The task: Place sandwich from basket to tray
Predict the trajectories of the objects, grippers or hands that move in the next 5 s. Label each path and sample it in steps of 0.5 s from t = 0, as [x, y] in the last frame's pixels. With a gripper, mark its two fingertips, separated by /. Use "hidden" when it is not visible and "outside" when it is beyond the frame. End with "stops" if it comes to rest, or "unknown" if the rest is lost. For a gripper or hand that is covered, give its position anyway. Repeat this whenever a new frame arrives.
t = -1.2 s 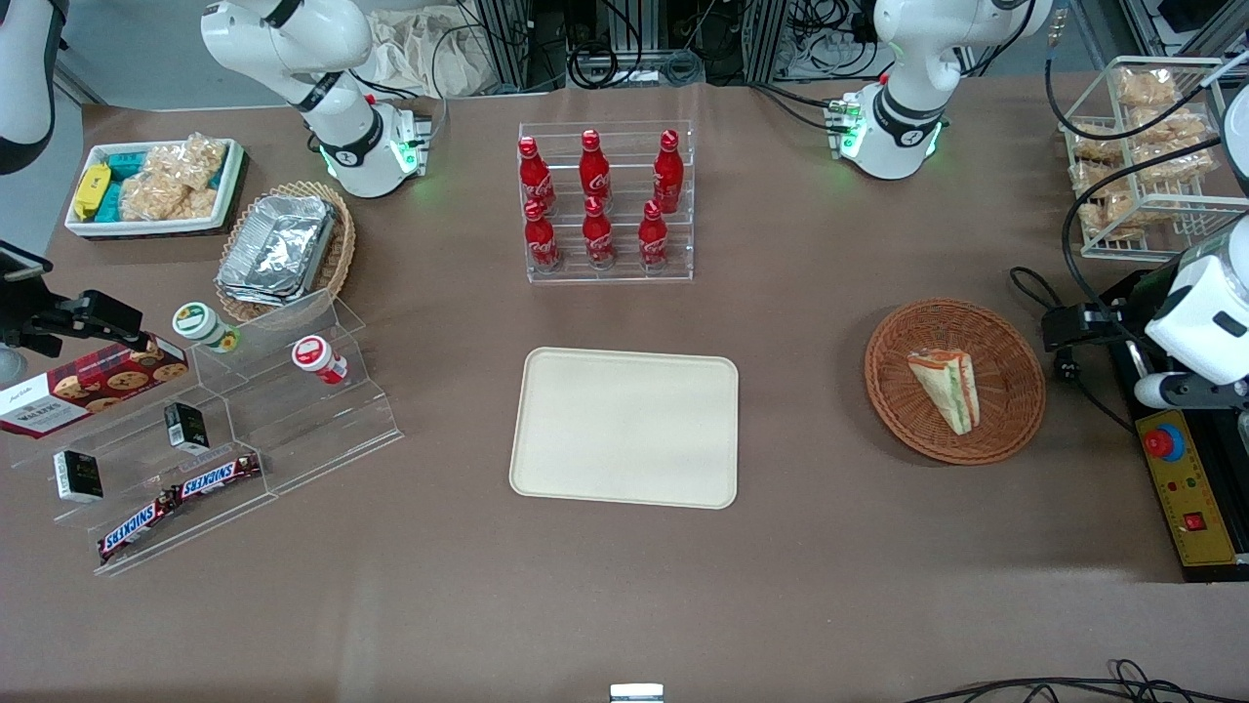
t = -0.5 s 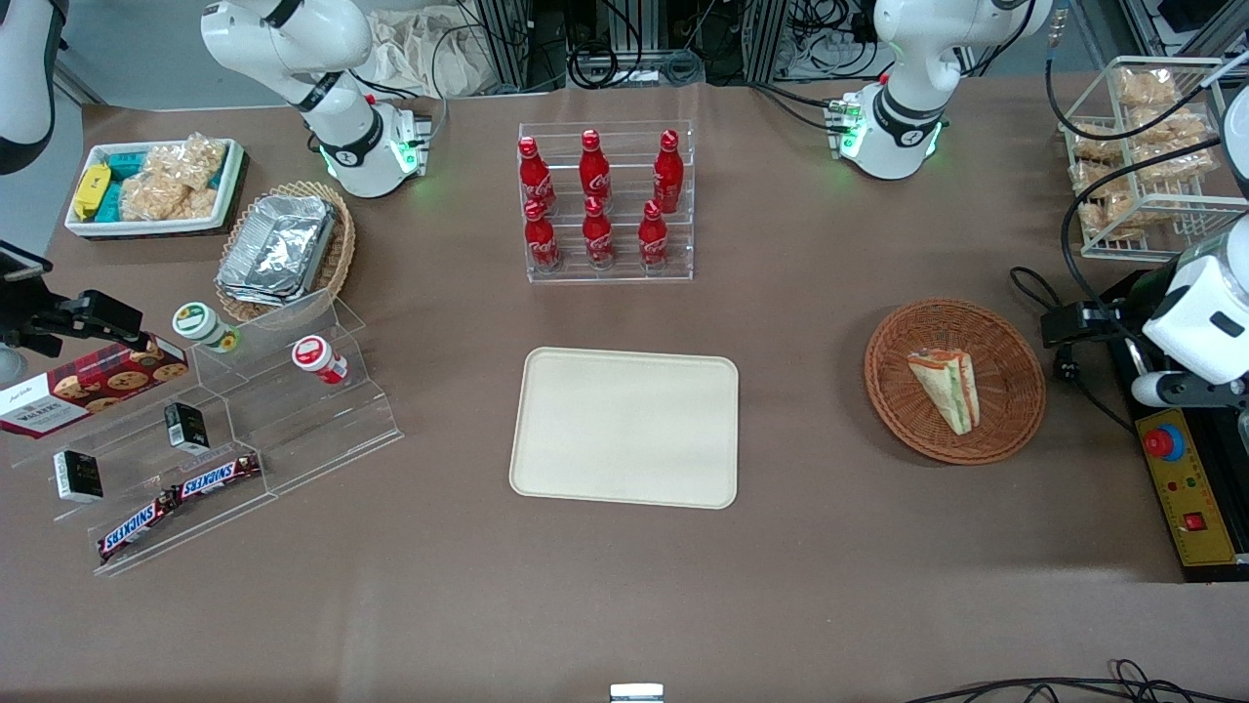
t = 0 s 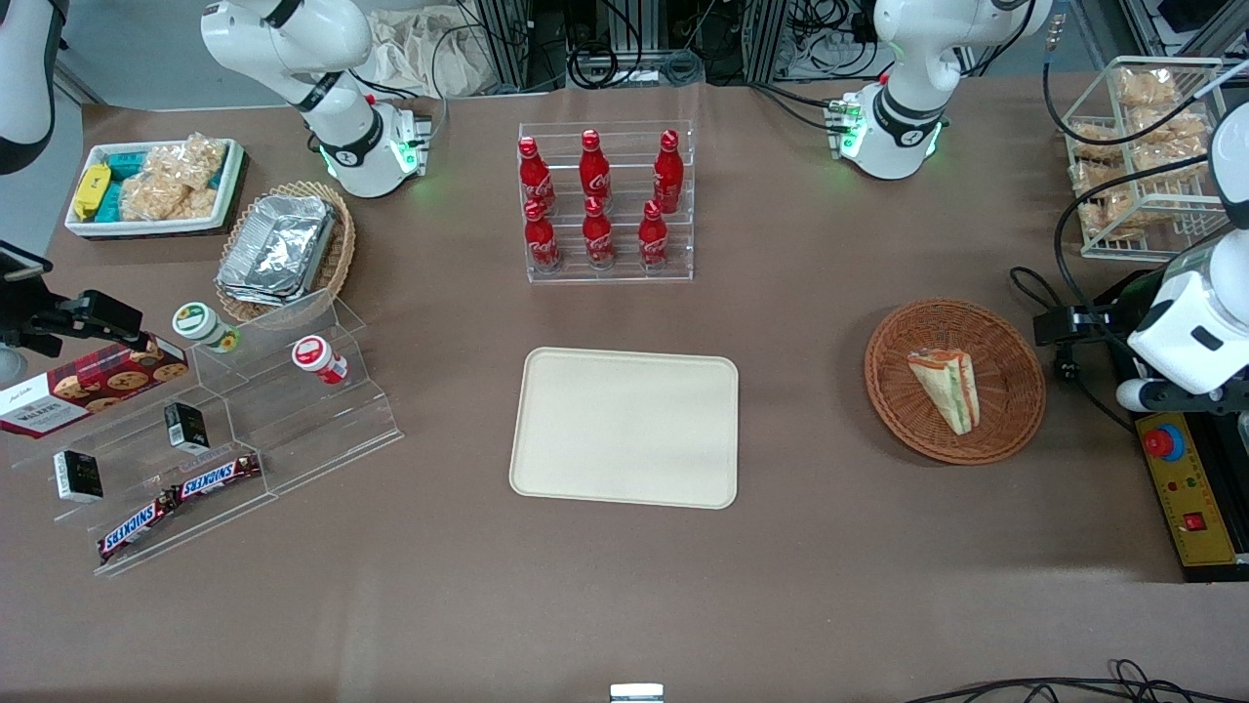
wrapped triangular sandwich: [946, 385] [946, 385] [946, 385] [946, 385] [946, 385] [949, 386] [973, 388] [972, 393] [917, 396] hidden hidden
gripper: [1040, 343]/[1118, 340] [1030, 354]/[1102, 349] [993, 370]/[1054, 360] [953, 391]/[1004, 372] [937, 395]/[984, 375] [939, 390]/[964, 379] [960, 390]/[972, 384] [995, 392]/[1005, 388] [863, 397]/[873, 396] [768, 431]/[778, 431] [722, 421]/[731, 422]

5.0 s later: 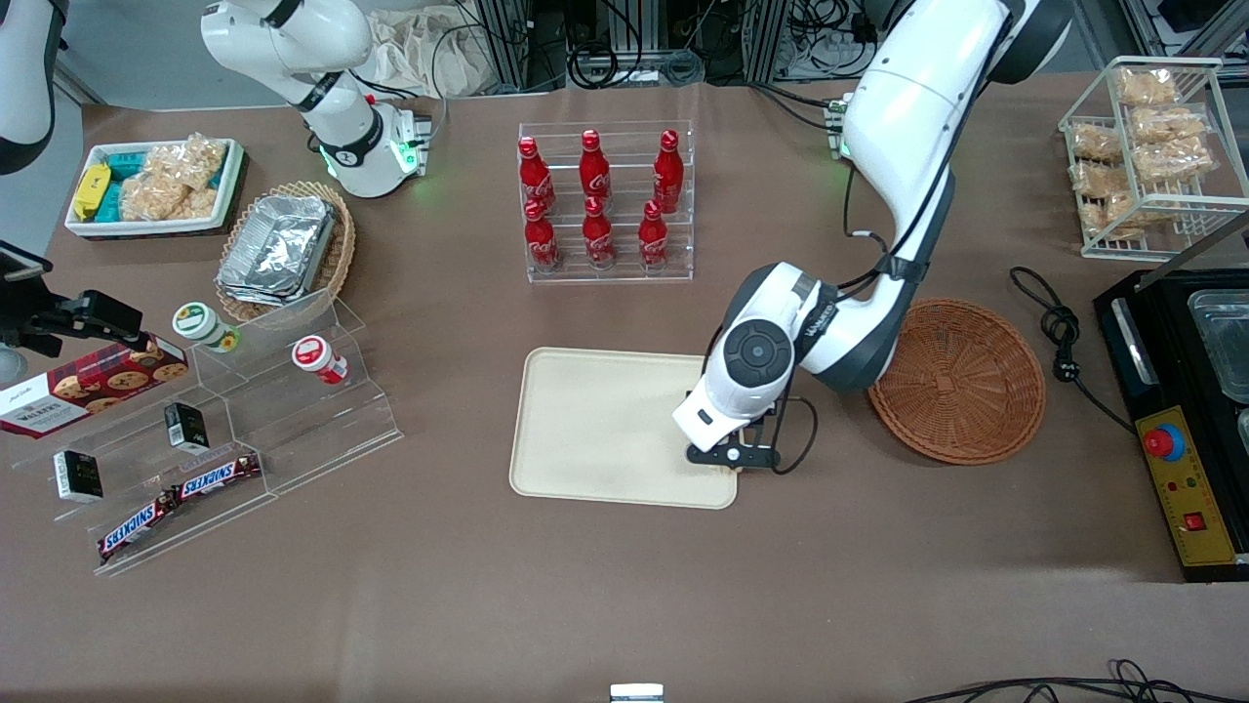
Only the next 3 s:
gripper: [720, 421]/[729, 421] [702, 426]/[713, 427] [687, 418]/[733, 421] [705, 416]/[762, 417] [842, 393]/[911, 388] [954, 366]/[1030, 363] [1025, 354]/[1105, 352]

